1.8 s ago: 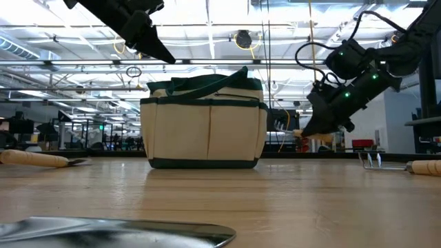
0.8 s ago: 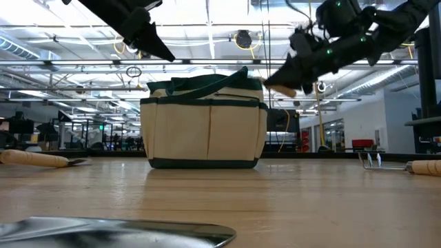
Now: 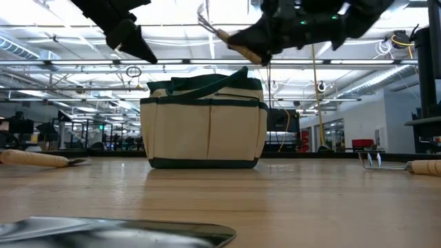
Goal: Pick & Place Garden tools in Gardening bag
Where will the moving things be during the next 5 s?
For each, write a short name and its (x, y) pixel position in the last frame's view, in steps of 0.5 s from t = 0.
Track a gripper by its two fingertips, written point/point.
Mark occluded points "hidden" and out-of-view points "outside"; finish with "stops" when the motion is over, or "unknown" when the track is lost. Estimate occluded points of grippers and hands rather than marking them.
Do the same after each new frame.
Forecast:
beige and green gardening bag: (204, 122) (204, 122) (209, 122) (213, 123) (220, 124) (224, 123) (224, 123) (223, 123) (226, 123) (230, 122) (235, 121)
wooden-handled hand rake: (229, 38) (194, 59) (201, 91) hidden hidden hidden hidden hidden hidden hidden hidden
robot's left gripper: (157, 60)/(158, 62) (134, 56)/(136, 57) (132, 57)/(133, 58) (132, 57)/(134, 58) (132, 57)/(133, 58) (132, 57)/(134, 58) (132, 57)/(133, 58) (132, 58)/(134, 58) (132, 58)/(134, 58) (131, 60)/(133, 57) (128, 80)/(131, 77)
robot's right gripper: (229, 40)/(228, 44) (202, 64)/(202, 68) (216, 93)/(216, 95) (218, 103)/(218, 105) (230, 117)/(229, 117) (230, 118)/(228, 117) (230, 119)/(228, 117) (229, 117)/(227, 116) (225, 112)/(222, 110) (221, 97)/(218, 95) (225, 78)/(221, 77)

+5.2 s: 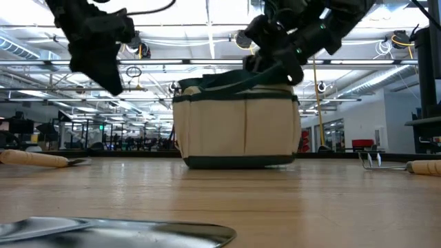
beige and green gardening bag: (236, 121) (239, 118) (242, 116) (243, 114) (243, 114) (243, 114) (239, 111) (234, 108) (236, 105) (212, 114) (210, 115)
robot's left gripper: (118, 95)/(122, 92) (102, 109)/(105, 107) (102, 108)/(105, 106) (150, 82)/(150, 80) (187, 65)/(184, 65) (196, 87)/(194, 88) (183, 97)/(183, 97) (172, 84)/(172, 84) (170, 86)/(170, 86) (165, 92)/(165, 92) (165, 91)/(164, 91)
robot's right gripper: (233, 92)/(229, 91) (227, 74)/(225, 74) (230, 64)/(227, 67) (233, 70)/(229, 73) (232, 69)/(229, 72) (232, 70)/(229, 72) (231, 65)/(228, 68) (228, 55)/(226, 60) (228, 52)/(227, 63) (236, 29)/(228, 49) (237, 43)/(229, 59)

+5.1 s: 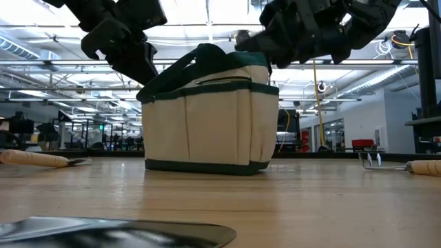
beige and green gardening bag: (210, 115) (213, 115) (216, 116) (218, 119) (219, 121) stops
robot's left gripper: (165, 91)/(164, 91) (170, 87)/(169, 87) (175, 81)/(175, 81) (175, 83)/(175, 83) (177, 88)/(176, 88) (171, 88)/(170, 89) (172, 89)/(172, 89) (175, 83)/(171, 83) (150, 61)/(147, 55) (92, 100)/(99, 96) (37, 146)/(46, 146)
robot's right gripper: (237, 50)/(230, 64) (241, 82)/(239, 92) (241, 87)/(241, 88) (239, 89)/(239, 89) (241, 94)/(241, 94) (244, 99)/(244, 100) (242, 95)/(242, 97) (240, 89)/(241, 91) (243, 73)/(243, 77) stops

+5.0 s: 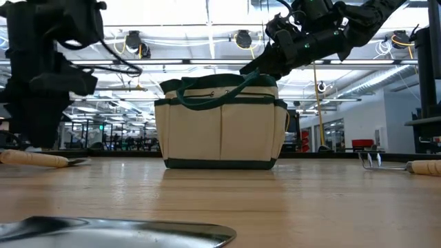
wooden-handled narrow trowel: (44, 159) (44, 159) (44, 159) (44, 159) (44, 159) (44, 159) (44, 159) (46, 160) (60, 155) (77, 149) (81, 117)
robot's left gripper: (34, 147)/(44, 148) (47, 149)/(56, 148) (50, 149)/(60, 147) (56, 147)/(64, 146) (65, 146)/(75, 143) (48, 149)/(62, 144) (37, 169)/(50, 164) (49, 166)/(55, 164) (77, 156)/(80, 154) (85, 152)/(88, 150) (92, 117)/(93, 113)
robot's right gripper: (242, 71)/(242, 75) (242, 71)/(242, 75) (242, 71)/(242, 75) (242, 71)/(242, 75) (242, 71)/(242, 75) (242, 71)/(242, 75) (242, 71)/(242, 75) (241, 71)/(242, 74) (238, 59)/(239, 64) (237, 57)/(238, 60) (237, 52)/(236, 56)

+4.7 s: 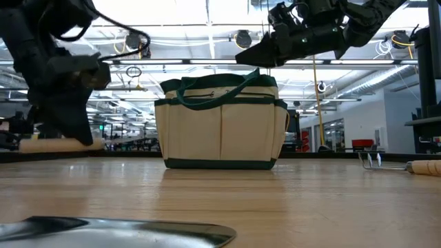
wooden-handled narrow trowel: (82, 144) (80, 103) (88, 81) (127, 63) (167, 45) (188, 43) (188, 36) (191, 28) (194, 25) (200, 29) (200, 32)
robot's left gripper: (87, 146)/(89, 144) (78, 110)/(80, 107) (92, 82)/(93, 77) (135, 54)/(135, 48) (168, 48)/(168, 40) (186, 46)/(186, 38) (186, 38)/(185, 30) (190, 28)/(187, 20) (191, 28)/(189, 20) (197, 32)/(195, 25) (197, 32)/(195, 24)
robot's right gripper: (237, 57)/(238, 60) (237, 49)/(235, 53) (237, 48)/(235, 50) (238, 41)/(233, 40) (238, 34)/(233, 31) (243, 28)/(236, 25) (242, 21)/(235, 19) (241, 16)/(234, 14) (246, 5)/(237, 4) (241, 3)/(239, 3) (237, 12)/(237, 12)

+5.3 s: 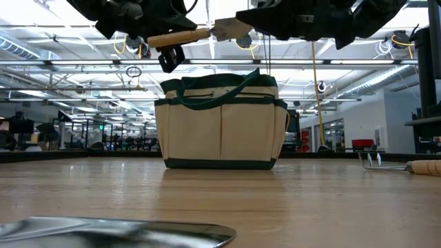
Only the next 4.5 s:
beige and green gardening bag: (220, 122) (221, 122) (221, 122) (221, 121) (220, 121) (216, 122) (208, 122) stops
wooden-handled narrow trowel: (201, 34) (209, 68) (214, 68) (218, 69) (219, 71) (207, 79) (200, 87) hidden hidden hidden
robot's left gripper: (198, 34)/(195, 25) (203, 47)/(200, 35) (198, 56)/(197, 45) (191, 70)/(190, 60) (180, 94)/(181, 88) (176, 77)/(178, 70) (173, 78)/(175, 72) (179, 73)/(180, 66) (181, 68)/(182, 61) (181, 68)/(182, 62)
robot's right gripper: (238, 18)/(238, 18) (238, 45)/(238, 45) (237, 50)/(237, 50) (251, 41)/(251, 41) (251, 42)/(251, 42) (228, 53)/(228, 53) (226, 69)/(226, 69) (236, 86)/(236, 86) (237, 91)/(238, 92) (235, 87)/(237, 91)

